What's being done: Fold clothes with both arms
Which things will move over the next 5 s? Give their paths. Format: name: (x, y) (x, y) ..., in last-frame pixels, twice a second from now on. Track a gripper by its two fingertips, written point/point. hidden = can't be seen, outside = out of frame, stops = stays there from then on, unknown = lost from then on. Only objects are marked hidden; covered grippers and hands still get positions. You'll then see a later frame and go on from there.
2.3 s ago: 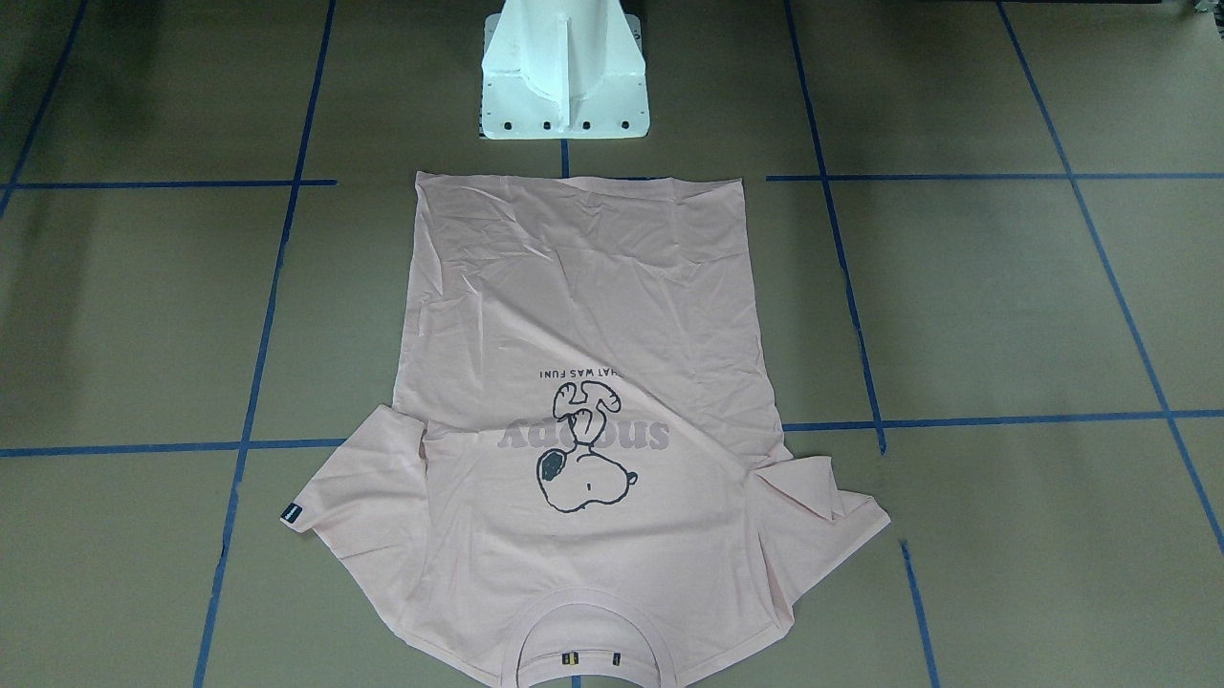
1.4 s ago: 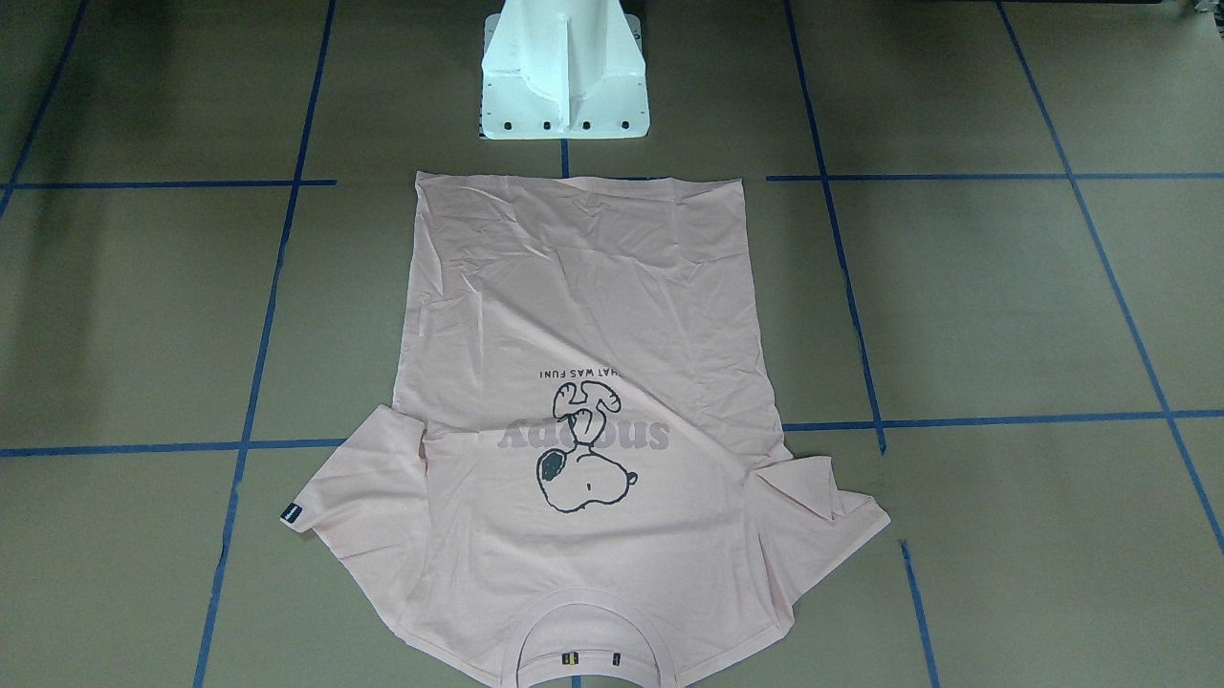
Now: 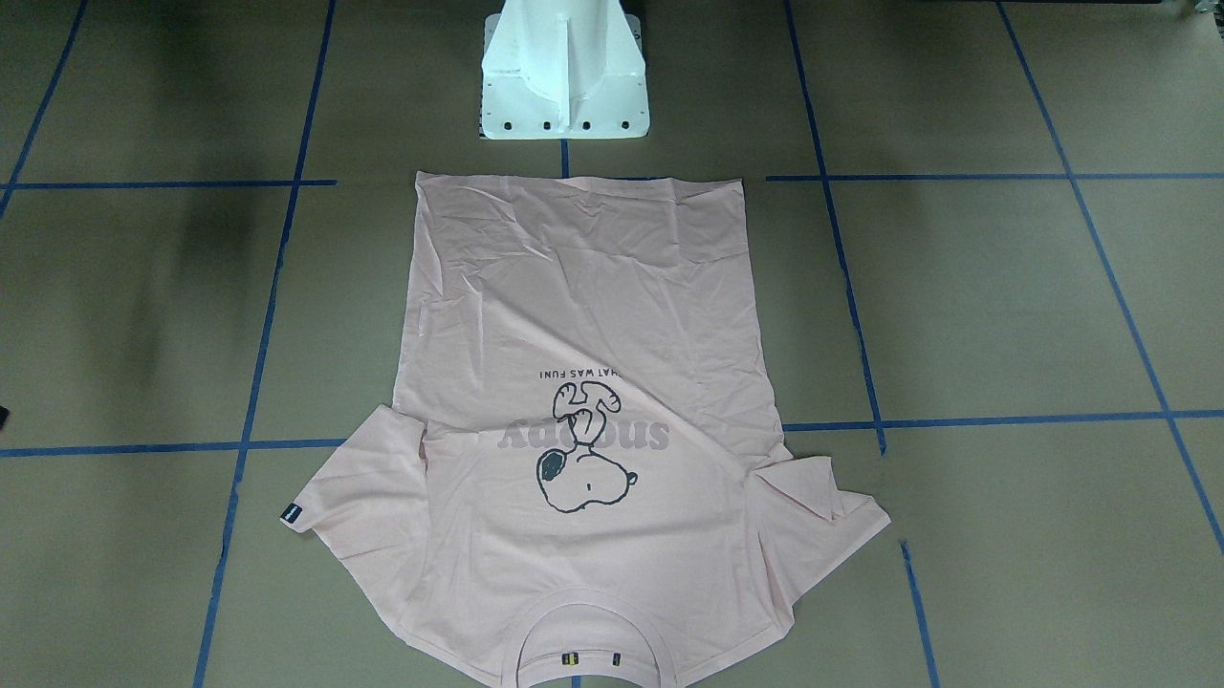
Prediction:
robot's right gripper: (3, 425)/outside (206, 468)/(144, 476) (304, 488)/(257, 493) (312, 493)/(268, 497) (317, 505)/(273, 508) (316, 510)/(273, 512) (319, 508)/(276, 511) (312, 512)/(291, 513) (314, 507)/(312, 507) (424, 458)/(423, 458) (479, 475)/(477, 474)

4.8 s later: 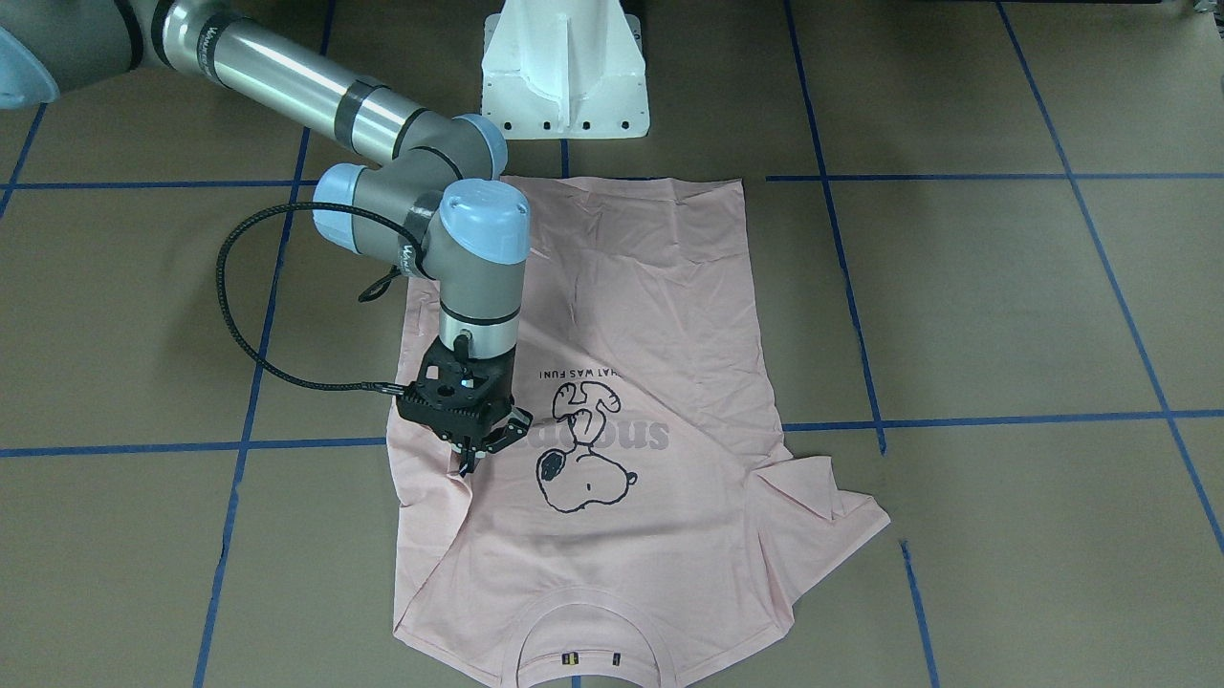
robot's left gripper: outside outside outside outside/(1202, 311) (1142, 401)/(1063, 378) (1010, 510)/(955, 508) (913, 527)/(865, 528) (898, 520)/(856, 520) (896, 518)/(856, 518) (895, 521)/(858, 521) (877, 523)/(870, 523)
robot's right gripper: (469, 468)/(468, 467) (486, 482)/(484, 481) (507, 489)/(494, 486) (511, 510)/(432, 501) (267, 507)/(167, 522) (150, 482)/(46, 506) stops

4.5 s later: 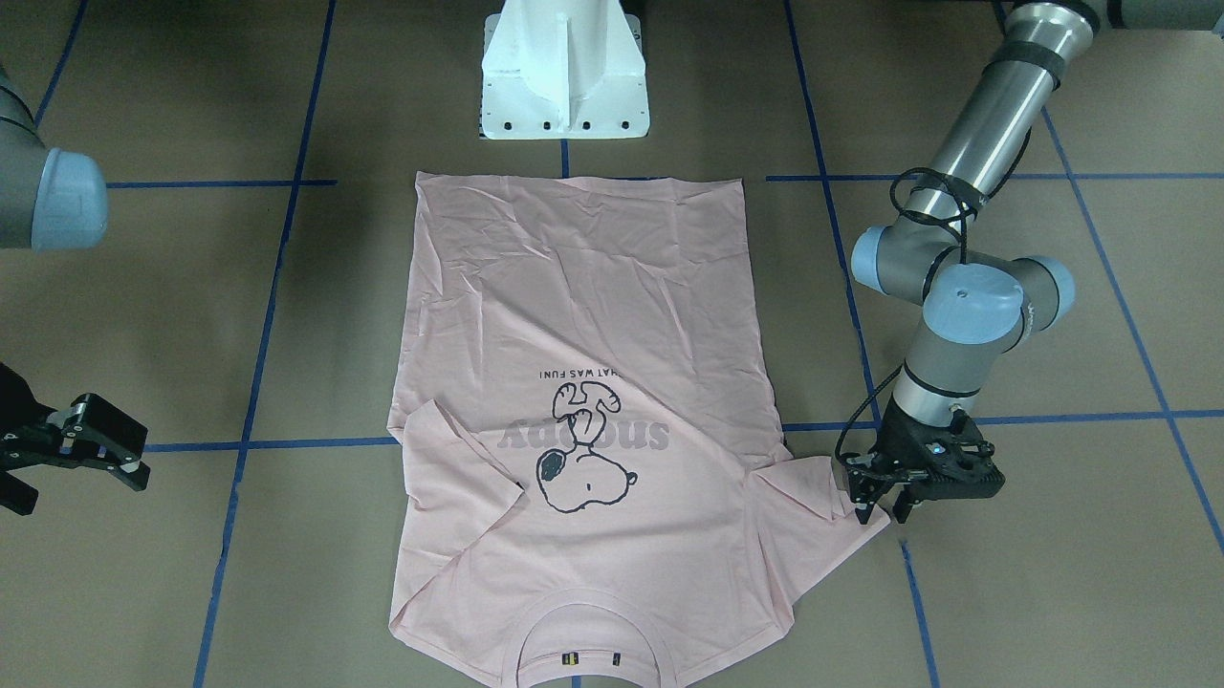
robot's left gripper: (895, 521)/(858, 521) (875, 522)/(871, 522) (856, 522)/(856, 522) (774, 521)/(774, 522) (711, 531)/(710, 531) (719, 497)/(671, 499) (763, 364)/(687, 351) (745, 231)/(680, 217) (728, 181)/(681, 180) (738, 179)/(704, 181) (741, 184)/(709, 187)
robot's right gripper: (142, 482)/(39, 505) (142, 482)/(38, 505) (141, 483)/(37, 505) (140, 483)/(36, 505) (140, 482)/(36, 504) (182, 460)/(81, 483) (351, 327)/(272, 335) (447, 201)/(390, 200) (463, 163)/(414, 161) stops

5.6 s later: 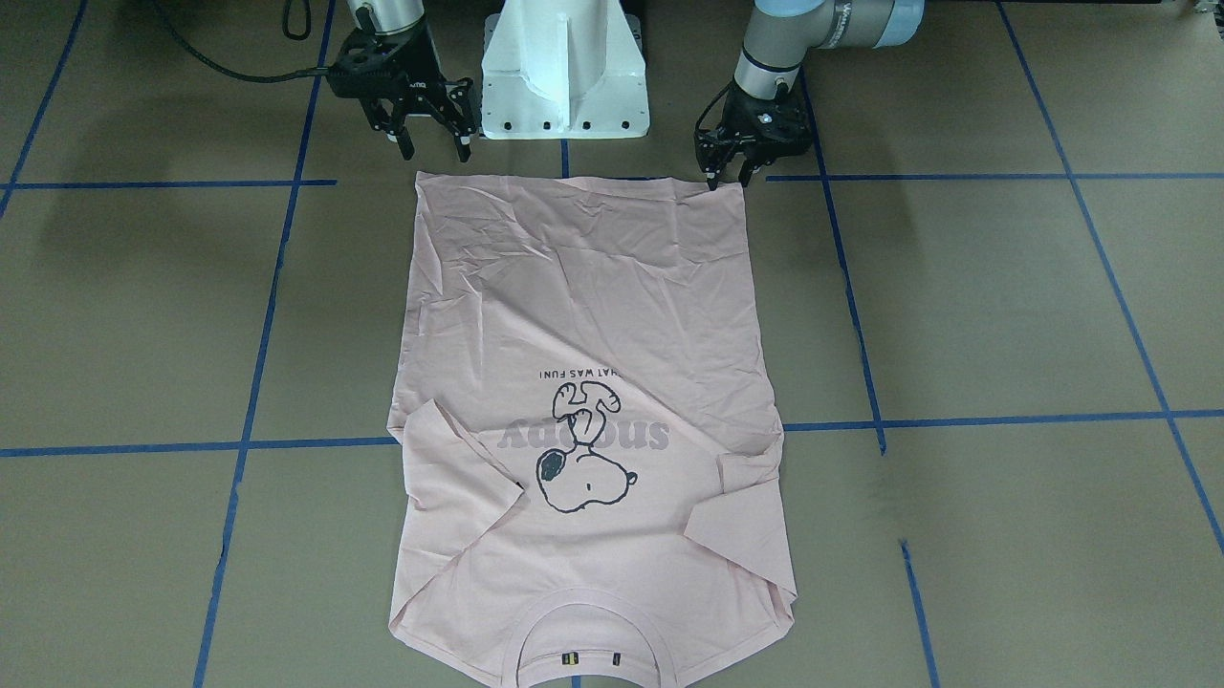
robot's left gripper: (738, 187)/(709, 190) (737, 190)/(713, 193) (725, 192)/(724, 192) (718, 189)/(716, 189) stops
robot's right gripper: (465, 161)/(413, 159) (465, 161)/(413, 159) (463, 167)/(415, 164) (447, 188)/(416, 183) (445, 186)/(409, 180) (437, 185)/(403, 179) (434, 185)/(402, 179) (436, 183)/(404, 177) (437, 180)/(408, 175) (438, 180)/(413, 175) (426, 181)/(426, 181)

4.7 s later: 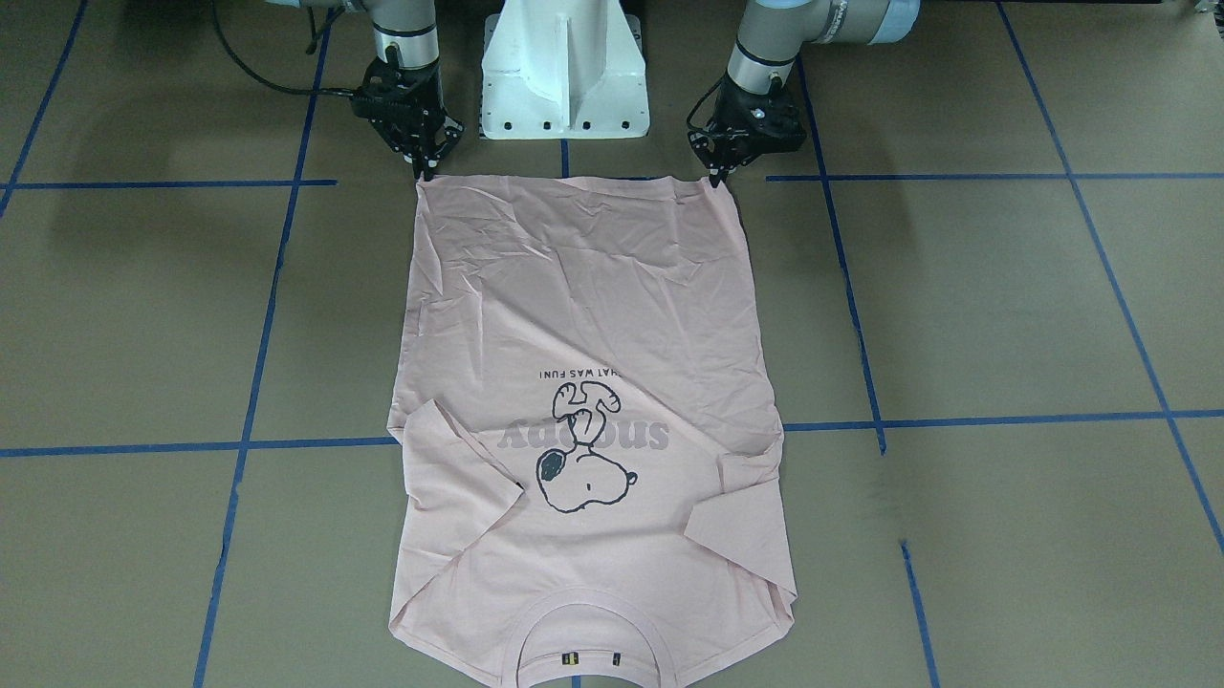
pink Snoopy T-shirt: (587, 440) (587, 436) (587, 397) (586, 330) (591, 380) (596, 417) (599, 424) stops
robot's left gripper: (713, 187)/(712, 187) (710, 186)/(709, 186) (710, 129)/(709, 129) (734, 53)/(733, 52) (750, 182)/(748, 182) (798, 302)/(796, 302) (797, 367)/(796, 367) (807, 431)/(806, 431) (819, 458)/(818, 458) (817, 460)/(815, 460) (821, 457)/(796, 457)
robot's right gripper: (434, 181)/(417, 178) (426, 181)/(426, 181) (414, 127)/(414, 127) (385, 36)/(385, 36) (388, 126)/(388, 126) (401, 303)/(401, 303) (426, 417)/(425, 417) (444, 494)/(444, 494) (421, 517)/(421, 516) (399, 529)/(398, 529) (407, 528)/(392, 526)

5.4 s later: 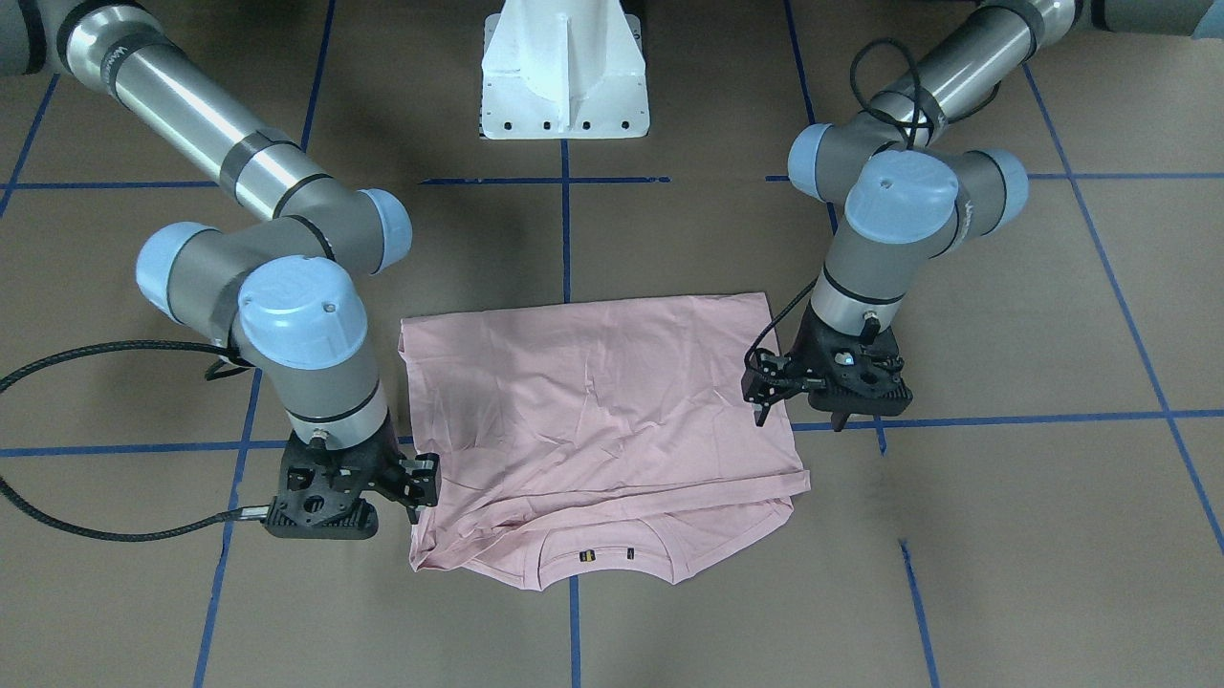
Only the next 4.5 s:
pink Snoopy T-shirt: (600, 432) (600, 432) (600, 432) (600, 432) (600, 432) (616, 439) (642, 452) (670, 465) (708, 487) (746, 508)
robot's left gripper: (824, 432)/(764, 427) (819, 310)/(755, 300) (777, 295)/(744, 295) (774, 311)/(742, 312) (769, 313)/(739, 314) (756, 318)/(755, 318) (818, 360)/(817, 360) (918, 495)/(917, 495) (1006, 603)/(1001, 603) (1068, 603)/(998, 592)
robot's right gripper: (413, 517)/(352, 516) (346, 438)/(264, 445) (340, 413)/(258, 421) (342, 413)/(261, 421) (343, 412)/(262, 421) (343, 413)/(262, 422) (345, 413)/(264, 422) (344, 416)/(263, 424) (343, 420)/(261, 428) (468, 482)/(399, 477)

